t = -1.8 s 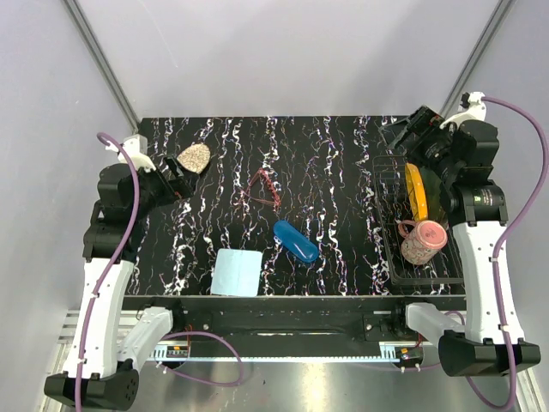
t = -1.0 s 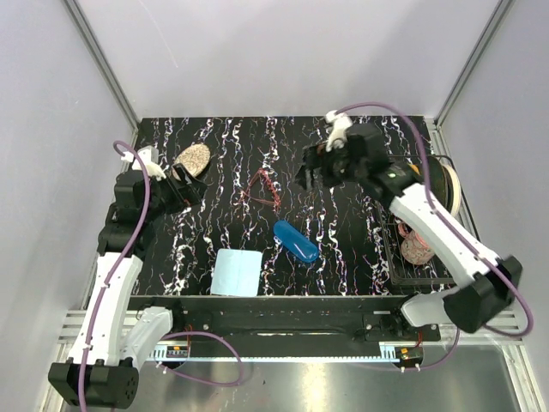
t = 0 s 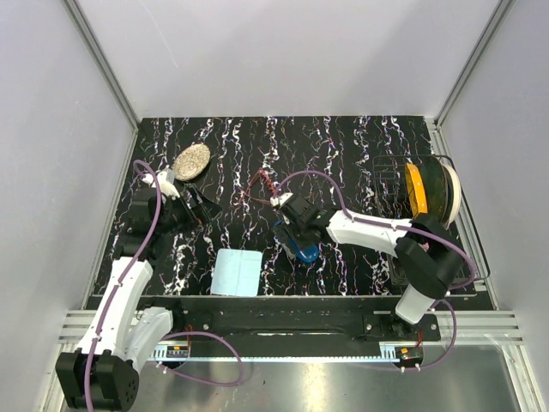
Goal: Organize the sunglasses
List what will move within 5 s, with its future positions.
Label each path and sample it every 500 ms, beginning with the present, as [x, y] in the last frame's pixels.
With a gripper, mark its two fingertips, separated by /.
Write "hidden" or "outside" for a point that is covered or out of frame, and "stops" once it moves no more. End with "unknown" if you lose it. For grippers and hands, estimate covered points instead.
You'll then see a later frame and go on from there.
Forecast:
blue glasses case: [296, 241] [298, 240] [278, 201] [252, 172] [242, 175] [237, 178] [236, 181] [236, 183] [237, 187] [237, 188] [241, 191]
left gripper: [212, 220]/[222, 208] [212, 220]/[222, 208] [226, 203]/[231, 198] [220, 176]/[214, 162] [229, 183]/[221, 169] [240, 185]/[231, 174] [240, 185]/[231, 176] [239, 188]/[230, 178] [238, 193]/[229, 182] [238, 196]/[230, 185] [243, 198]/[235, 188]
right gripper: [289, 256]/[278, 228] [294, 254]/[289, 232] [271, 216]/[273, 196] [244, 190]/[254, 179] [236, 195]/[246, 182] [231, 201]/[243, 185] [231, 202]/[243, 187] [231, 205]/[243, 190] [232, 211]/[244, 194] [233, 213]/[245, 195] [238, 213]/[249, 196]

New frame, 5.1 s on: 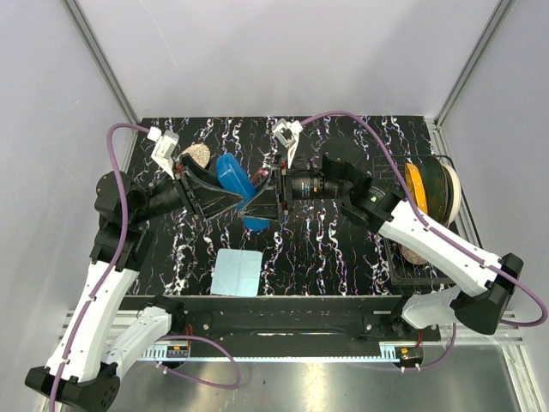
blue glasses case: [242, 191] [244, 191] [245, 195] [245, 195] [247, 198] [254, 191] [262, 178] [262, 180] [262, 182] [262, 187] [265, 191]
left gripper: [244, 198]/[235, 189] [246, 203]/[237, 193] [245, 203]/[238, 195] [244, 204]/[237, 195] [243, 208]/[236, 200] [242, 205]/[239, 200] [246, 205]/[242, 188] [251, 185]/[249, 176] [253, 176]/[252, 172] [254, 182]/[253, 177] [258, 187]/[257, 183]
right gripper: [238, 213]/[250, 197] [241, 213]/[252, 197] [241, 216]/[253, 200] [240, 217]/[252, 201] [243, 219]/[255, 203] [250, 210]/[261, 197] [255, 196]/[266, 185] [255, 197]/[267, 186] [255, 198]/[267, 187] [254, 202]/[267, 191] [257, 203]/[269, 193]

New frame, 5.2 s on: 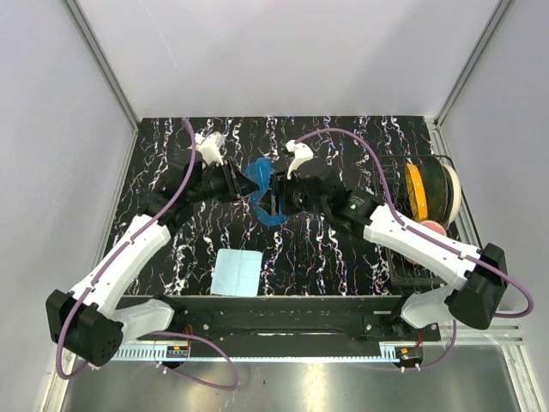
blue glasses case: [266, 191] [265, 194] [278, 193] [293, 198] [304, 210] [309, 216] [310, 213] [311, 213] [311, 216] [316, 217] [323, 217]
left gripper: [259, 189]/[258, 185] [256, 191]/[254, 188] [265, 192]/[264, 189] [282, 198]/[280, 194] [294, 210]/[292, 207] [301, 218]/[299, 214] [303, 219]/[301, 214] [301, 221]/[299, 216] [300, 225]/[299, 220] [306, 227]/[305, 221] [314, 228]/[313, 222]
right gripper: [258, 203]/[270, 194] [277, 218]/[278, 202] [294, 213]/[293, 199] [307, 212]/[307, 200] [318, 220]/[317, 207] [320, 224]/[316, 210] [315, 218]/[311, 205] [316, 214]/[312, 202] [320, 211]/[314, 200] [319, 212]/[312, 202] [317, 214]/[309, 204]

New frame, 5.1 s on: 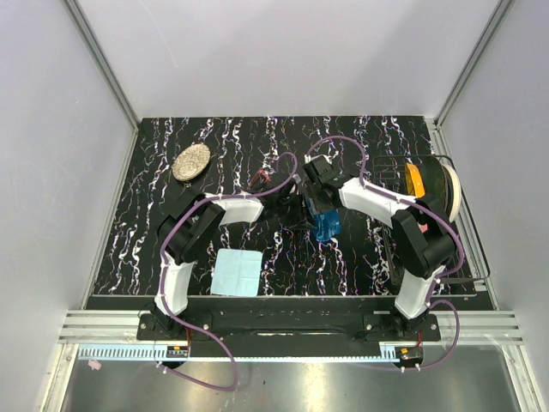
blue glasses case: [323, 217] [327, 216] [330, 214] [330, 214] [331, 213] [341, 214] stops
light blue cleaning cloth: [237, 272] [237, 272] [237, 272] [237, 272] [237, 272] [237, 272] [237, 272] [237, 272] [237, 272] [237, 272] [251, 269]
left gripper: [315, 228]/[314, 222] [318, 225]/[316, 220] [316, 223]/[315, 218] [295, 225]/[297, 220] [274, 226]/[279, 221] [262, 231]/[271, 226] [255, 232]/[264, 226] [228, 238]/[238, 230] [216, 251]/[224, 243] [217, 251]/[223, 244] [220, 252]/[227, 246]
right gripper: [317, 215]/[309, 204] [320, 208]/[312, 200] [322, 203]/[314, 198] [321, 211]/[312, 205] [319, 219]/[311, 213] [320, 229]/[310, 218] [306, 222]/[299, 213] [274, 242]/[267, 231] [261, 255]/[256, 248] [261, 256]/[256, 253] [278, 259]/[274, 255]

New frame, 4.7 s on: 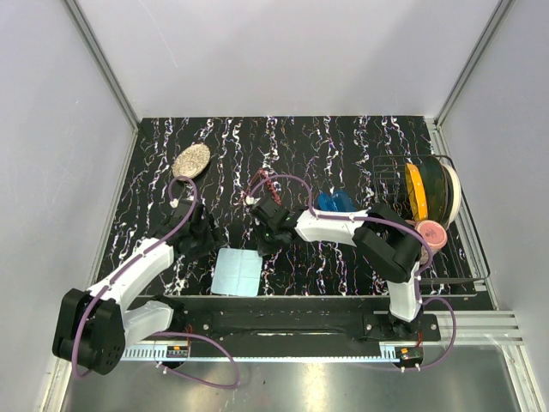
light blue cleaning cloth: [237, 272] [266, 265] [280, 262] [281, 262] [282, 262] [277, 258] [271, 249] stops
left gripper: [218, 250]/[224, 245] [223, 253]/[230, 248] [238, 261]/[247, 255] [244, 261]/[251, 255] [250, 260]/[255, 256] [248, 251]/[252, 248] [249, 236]/[255, 233] [249, 236]/[255, 233] [249, 236]/[255, 233] [250, 235]/[255, 232] [252, 239]/[257, 237]
right gripper: [262, 256]/[258, 253] [293, 262]/[289, 257] [307, 257]/[299, 253] [301, 250]/[293, 246] [294, 243]/[287, 239] [292, 240]/[286, 236] [291, 231]/[285, 229] [287, 228]/[283, 226] [288, 228]/[284, 226] [290, 229]/[286, 226] [293, 229]/[289, 227]

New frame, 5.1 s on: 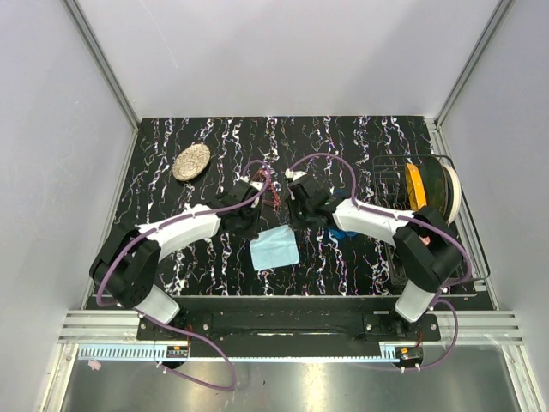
left gripper: [252, 240]/[257, 238] [251, 244]/[255, 242] [251, 252]/[256, 250] [252, 257]/[257, 255] [255, 261]/[260, 259] [256, 260]/[265, 258] [256, 259]/[268, 257] [255, 257]/[265, 255] [256, 255]/[265, 253] [255, 253]/[266, 251] [253, 260]/[262, 256]
right gripper: [293, 229]/[290, 227] [296, 239]/[291, 237] [298, 245]/[293, 242] [297, 246]/[293, 245] [298, 250]/[293, 248] [300, 247]/[291, 246] [298, 249]/[288, 249] [295, 246]/[286, 246] [298, 239]/[291, 238] [301, 236]/[295, 236] [299, 243]/[293, 242]

